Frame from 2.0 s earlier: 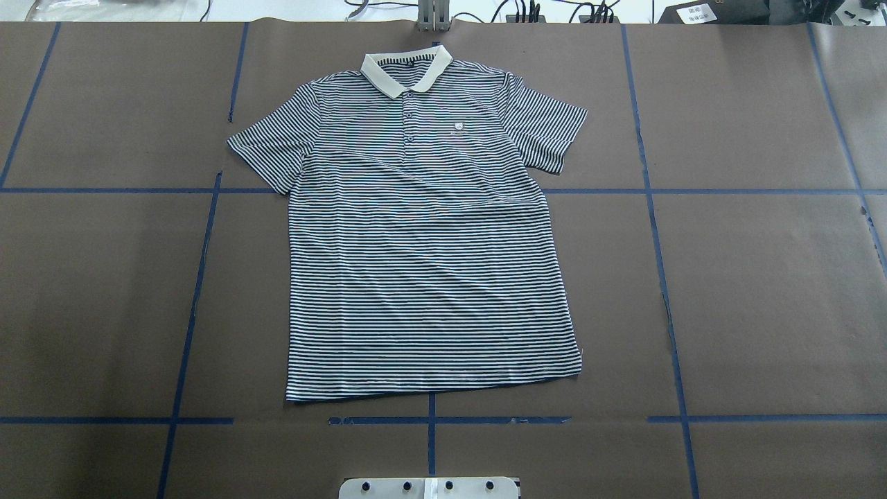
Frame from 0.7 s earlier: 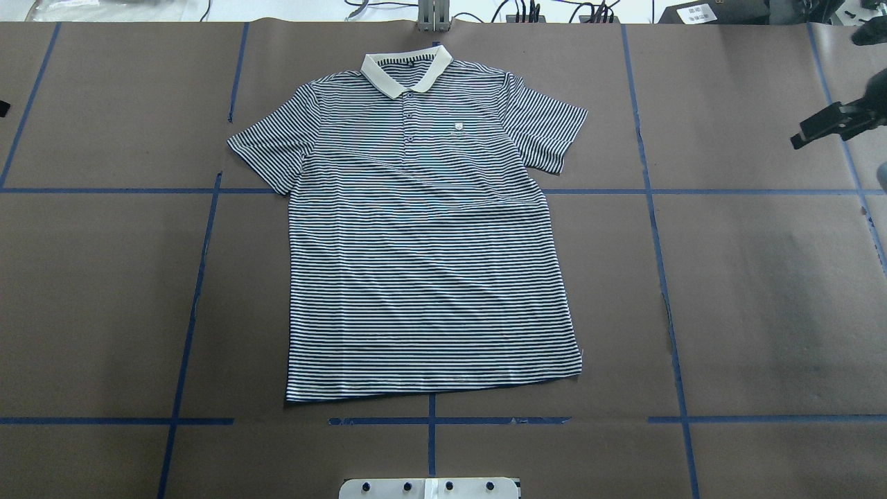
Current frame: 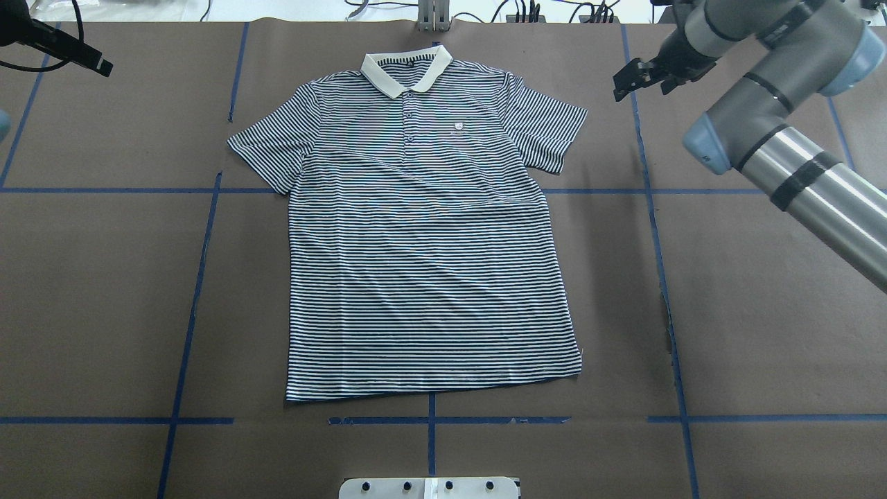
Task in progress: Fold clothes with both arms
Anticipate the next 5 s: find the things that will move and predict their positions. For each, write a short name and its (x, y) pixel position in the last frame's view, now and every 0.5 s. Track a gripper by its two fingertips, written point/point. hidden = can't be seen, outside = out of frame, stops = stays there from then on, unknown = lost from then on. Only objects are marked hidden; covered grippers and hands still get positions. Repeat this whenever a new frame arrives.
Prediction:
robot's left gripper: (63, 53)/(109, 71) (78, 37)/(127, 50) (80, 34)/(130, 46) (80, 33)/(131, 45) (82, 30)/(132, 42) (82, 29)/(133, 41) (84, 27)/(135, 39) (80, 22)/(131, 34) stops
robot's right gripper: (618, 97)/(661, 91) (566, 103)/(609, 96) (564, 112)/(605, 104) (559, 114)/(594, 107) (562, 117)/(594, 111) (570, 117)/(588, 114) (574, 113)/(575, 113) (541, 104)/(542, 103) (489, 106)/(490, 106) (469, 115)/(470, 114) (457, 118)/(458, 118)

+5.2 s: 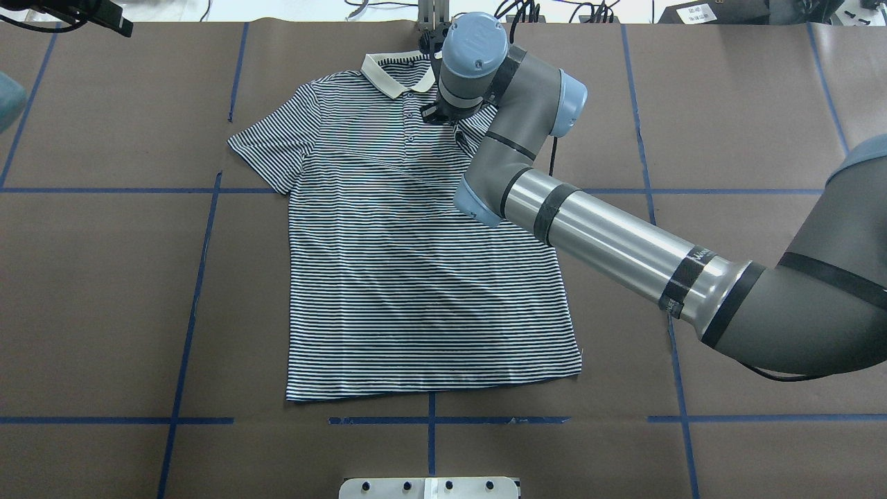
robot's left gripper: (78, 19)/(129, 31) (82, 19)/(134, 28) (140, 56)/(193, 55) (213, 131)/(261, 125) (210, 143)/(256, 137) (212, 146)/(257, 141) (222, 146)/(255, 142) (237, 143)/(249, 142) (264, 126)/(264, 126) (329, 108)/(330, 108) (361, 105)/(363, 104)
robot's right gripper: (452, 121)/(452, 121) (440, 120)/(465, 113) (465, 85)/(512, 78) (537, 80)/(587, 82) (561, 92)/(612, 96) (561, 93)/(611, 97) (561, 94)/(611, 98) (562, 95)/(612, 98) (564, 95)/(614, 99) (578, 98)/(627, 101) (585, 101)/(633, 104)

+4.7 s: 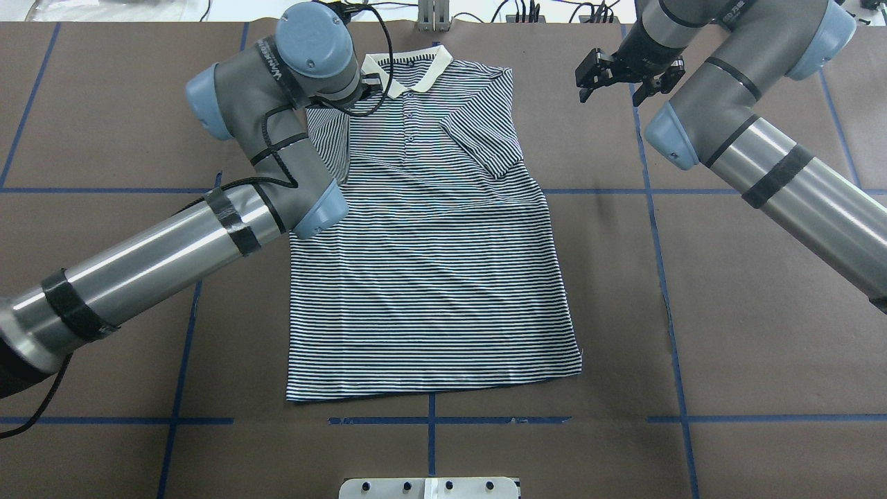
robot's left gripper: (348, 104)/(349, 104) (357, 108)/(376, 103) (334, 123)/(381, 114) (293, 171)/(344, 163) (272, 218)/(326, 213) (272, 227)/(326, 222) (271, 227)/(325, 222) (271, 227)/(325, 222) (272, 227)/(326, 222) (272, 236)/(326, 230) (279, 320)/(331, 307)
robot's right gripper: (582, 99)/(631, 102) (585, 102)/(634, 105) (586, 114)/(635, 118) (578, 204)/(628, 212) (559, 310)/(611, 316) (558, 357)/(611, 361) (552, 366)/(605, 369) (548, 365)/(597, 368) (566, 366)/(576, 367) (571, 362)/(572, 362) (568, 356)/(569, 356)

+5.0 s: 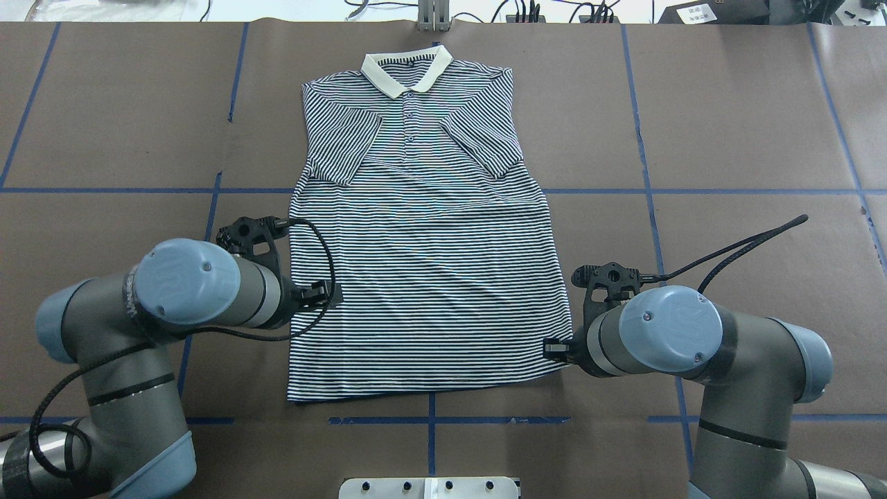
striped polo shirt: (423, 238) (423, 238) (423, 238) (423, 238) (423, 238) (423, 238) (423, 238) (423, 238) (430, 271) (438, 306) (440, 307)
robot's left gripper: (279, 312)/(332, 300) (264, 379)/(318, 364) (263, 400)/(317, 384) (269, 408)/(321, 394) (281, 404)/(324, 392) (291, 396)/(319, 388) (302, 391)/(309, 389) (308, 386)/(309, 386) (302, 391)/(303, 391) (303, 438)/(305, 438) (295, 452)/(297, 451)
robot's right gripper: (568, 356)/(569, 356) (567, 353)/(568, 353) (566, 349)/(567, 349) (566, 348)/(567, 348) (567, 347)/(568, 347) (569, 345)/(570, 345) (569, 346)/(570, 346) (569, 346)/(570, 346) (576, 360)/(577, 360) (599, 445)/(601, 445) (597, 469)/(598, 470)

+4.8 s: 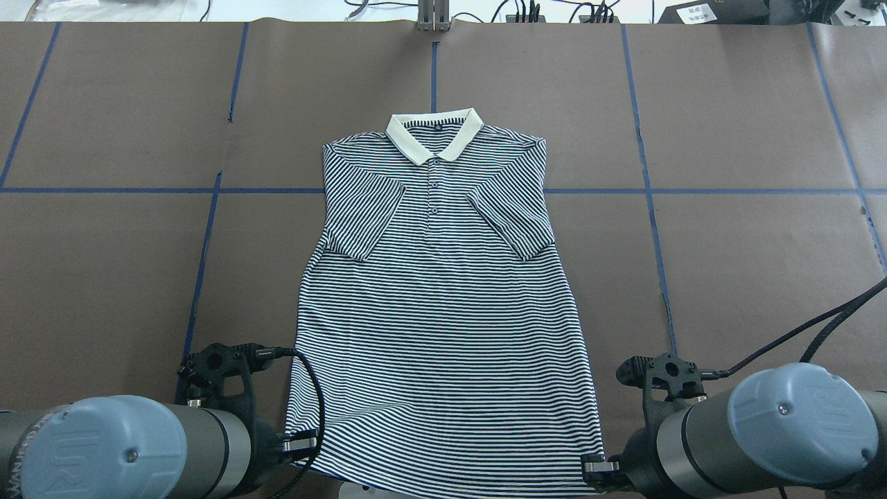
striped polo shirt: (441, 320) (439, 284) (437, 248) (435, 228) (434, 213) stops
robot's left gripper: (294, 449)/(296, 449) (302, 428)/(304, 427) (303, 311)/(304, 311) (307, 230)/(308, 230) (298, 174)/(299, 173) (294, 158)/(295, 157) (300, 142)/(301, 141) (307, 138)/(310, 136) (288, 143)/(325, 130) (276, 147)/(323, 130) (284, 155)/(332, 136)
robot's right gripper: (598, 481)/(600, 481) (580, 401)/(582, 401) (572, 269)/(574, 269) (557, 190)/(558, 190) (545, 140)/(546, 140) (556, 122)/(557, 122) (547, 116)/(548, 116) (539, 119)/(541, 119) (523, 120)/(558, 131) (527, 180)/(574, 191) (532, 240)/(580, 248)

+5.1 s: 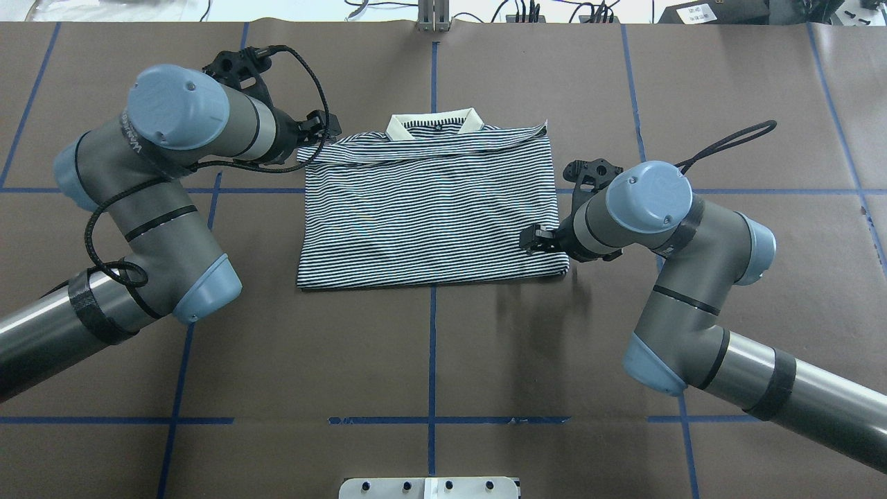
striped polo shirt: (434, 207) (434, 207) (434, 207) (434, 207) (446, 215) (460, 225) (525, 304) (539, 341) stops
robot's left gripper: (284, 157)/(332, 137) (286, 160)/(334, 141) (288, 163)/(335, 144) (289, 165)/(337, 146) (293, 163)/(341, 145) (295, 163)/(343, 145) (304, 176)/(352, 158) (316, 190)/(364, 171) (351, 269)/(394, 248) (365, 326)/(406, 298) (365, 346)/(405, 317)
robot's right gripper: (530, 248)/(578, 255) (530, 261)/(576, 267) (542, 267)/(572, 270) (548, 267)/(569, 270) (561, 261)/(563, 261) (590, 288)/(591, 288) (626, 423)/(628, 423) (612, 491)/(622, 492) (574, 393)/(622, 406) (570, 326)/(625, 346) (570, 313)/(625, 335)

